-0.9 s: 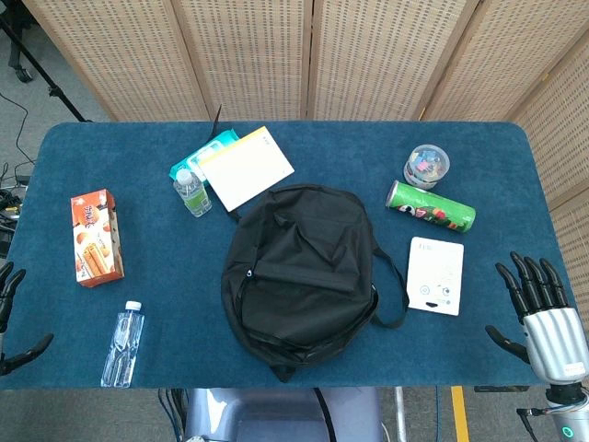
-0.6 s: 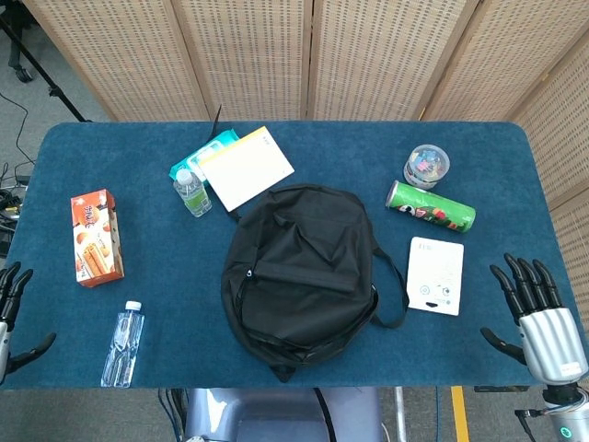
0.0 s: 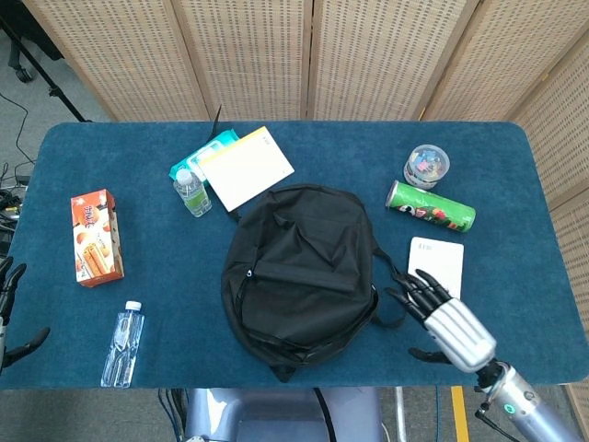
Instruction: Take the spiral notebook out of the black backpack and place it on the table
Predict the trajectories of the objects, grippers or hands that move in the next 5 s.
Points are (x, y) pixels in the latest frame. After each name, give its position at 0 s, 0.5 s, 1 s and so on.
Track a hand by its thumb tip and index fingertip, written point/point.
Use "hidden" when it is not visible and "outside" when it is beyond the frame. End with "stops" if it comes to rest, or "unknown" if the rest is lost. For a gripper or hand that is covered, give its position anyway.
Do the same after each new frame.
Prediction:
left robot hand: (49, 329)/(25, 264) (48, 324)/(24, 260) (44, 322)/(17, 258) (44, 321)/(16, 258) (97, 322)/(91, 260) (176, 338)/(196, 285) (229, 347)/(254, 303) (269, 335)/(293, 296) (289, 325)/(313, 281) (300, 316)/(321, 271) (310, 304)/(323, 267)
right robot hand: (410, 351)/(386, 290) (313, 348)/(294, 310) (282, 340)/(266, 306) (276, 315)/(270, 294) (273, 279)/(264, 257) (268, 263)/(260, 242) (267, 259)/(260, 238) (268, 254)/(260, 233) (275, 249)/(267, 228) (282, 249)/(275, 228) (276, 253)/(268, 232)

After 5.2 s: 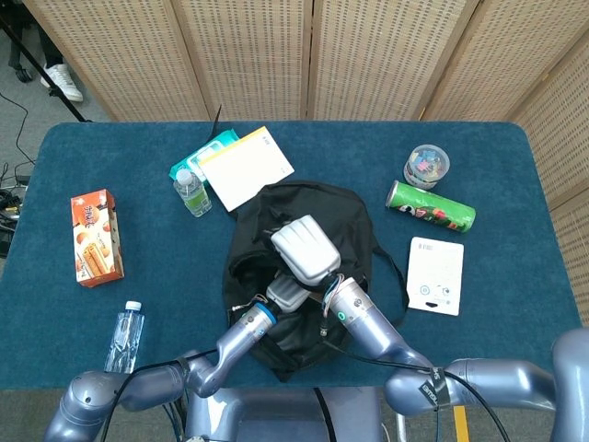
brown spiral notebook: (310, 261) hidden hidden hidden (307, 261) (300, 272) (263, 304) (218, 299) (173, 286) (124, 284) (147, 295)
left robot hand: (313, 299)/(323, 266) (313, 296)/(321, 263) (311, 287)/(318, 260) (312, 285)/(318, 260) (305, 284)/(311, 268) (289, 291)/(304, 280) (248, 301)/(267, 285) (199, 284)/(222, 261) (154, 260)/(175, 241) (115, 242)/(129, 233) (99, 250)/(85, 201)
right robot hand: (271, 254)/(263, 234) (274, 251)/(267, 231) (278, 248)/(270, 227) (283, 241)/(276, 221) (299, 222)/(293, 202) (313, 211)/(307, 190) (329, 207)/(324, 187) (342, 213)/(336, 193) (345, 233)/(338, 212) (344, 258)/(333, 237) (368, 283)/(356, 253)

